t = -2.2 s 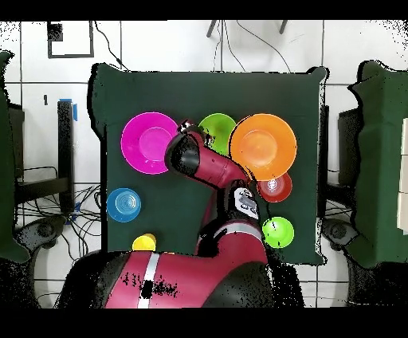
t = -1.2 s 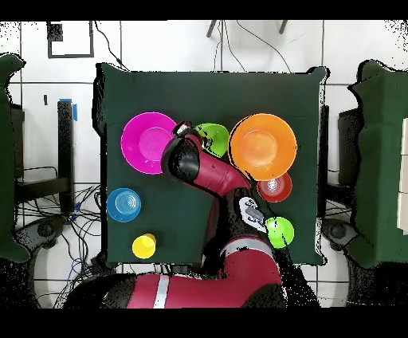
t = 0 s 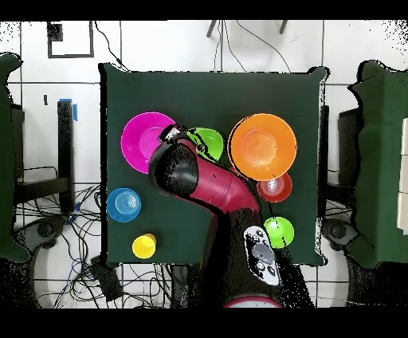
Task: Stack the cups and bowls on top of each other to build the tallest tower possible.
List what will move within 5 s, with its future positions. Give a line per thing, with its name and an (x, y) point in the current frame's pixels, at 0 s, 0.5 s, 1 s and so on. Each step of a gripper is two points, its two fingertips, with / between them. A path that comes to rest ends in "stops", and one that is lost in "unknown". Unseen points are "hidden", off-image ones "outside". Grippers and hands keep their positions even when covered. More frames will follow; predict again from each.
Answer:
green bowl: (203, 146) (201, 149) (200, 152) hidden (237, 163) (259, 165) (270, 163) (269, 159) (266, 155) (263, 150) (270, 135)
gripper: (186, 131)/(186, 131) (181, 132)/(181, 132) (179, 141)/(179, 141) (193, 138)/(193, 138) (228, 127)/(228, 127) (255, 131)/(255, 131) (263, 132)/(263, 132) (265, 126)/(265, 126) (258, 127)/(258, 127) (254, 123)/(254, 123) (261, 108)/(261, 108)

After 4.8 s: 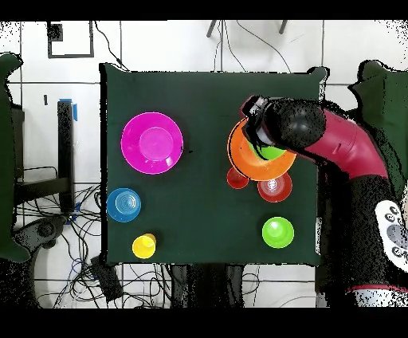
green bowl: (268, 138) (273, 130) (263, 121) (279, 81) hidden hidden hidden hidden hidden hidden hidden
large orange bowl: (263, 147) (263, 147) (266, 122) (276, 109) (282, 104) (283, 105) (284, 105) hidden (284, 105) stops
crimson ribbed cup: hidden hidden (251, 136) (258, 131) (262, 129) (264, 130) (265, 130) (265, 130) hidden hidden hidden
gripper: (259, 112)/(259, 112) (265, 103)/(265, 103) (260, 99)/(271, 109) (262, 98)/(273, 107) (265, 94)/(277, 104) (266, 94)/(277, 104) (263, 94)/(275, 103) (250, 89)/(262, 98) (237, 87)/(249, 95) (234, 96)/(246, 105) (236, 102)/(248, 110)

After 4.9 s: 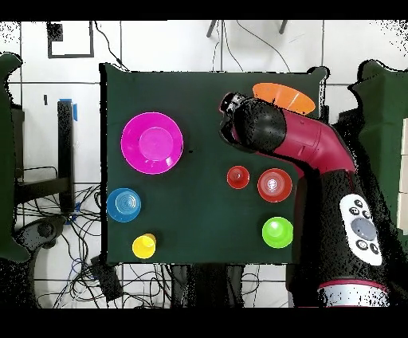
gripper: (236, 101)/(248, 110) (232, 108)/(244, 116) (222, 115)/(234, 123) (224, 116)/(236, 124) (228, 116)/(240, 123) (226, 117)/(237, 125) (227, 122)/(238, 130) (227, 124)/(238, 132) (226, 126)/(237, 134) (225, 134)/(236, 141) (228, 142)/(238, 149)

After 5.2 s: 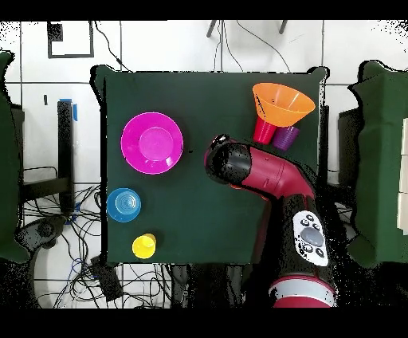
gripper: (228, 142)/(238, 150) (226, 146)/(237, 153) (224, 148)/(235, 155) (220, 153)/(230, 160) (220, 158)/(230, 164) (223, 157)/(233, 165) (225, 154)/(236, 162) (226, 154)/(237, 162) (224, 161)/(234, 168) (223, 165)/(233, 172) (224, 168)/(234, 176)

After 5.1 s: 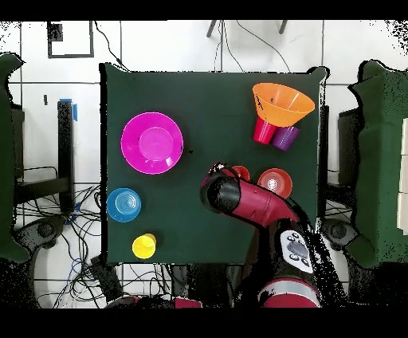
gripper: (226, 168)/(236, 176) (235, 169)/(244, 177) (237, 167)/(246, 175) (238, 163)/(247, 171) (236, 165)/(246, 173) (236, 165)/(246, 173) (236, 165)/(246, 173) (236, 165)/(246, 173) (237, 165)/(246, 173) (238, 163)/(247, 172) (238, 160)/(248, 169)

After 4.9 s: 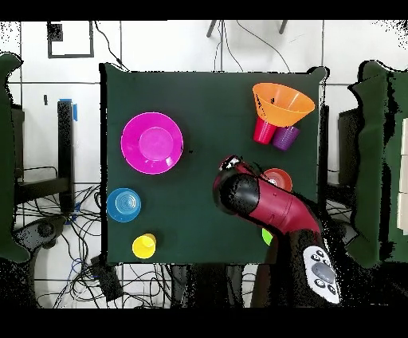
small red-orange cup: hidden hidden (241, 176) (241, 176) (241, 176) (239, 176) (237, 177) (238, 180) (239, 176) (236, 164) (228, 144)
gripper: (238, 161)/(248, 169) (235, 160)/(245, 168) (232, 161)/(242, 169) (230, 161)/(240, 169) (225, 163)/(235, 170) (222, 171)/(231, 178) (223, 173)/(232, 180) (231, 177)/(231, 177) (234, 172)/(234, 172) (230, 158)/(230, 158) (222, 138)/(222, 138)

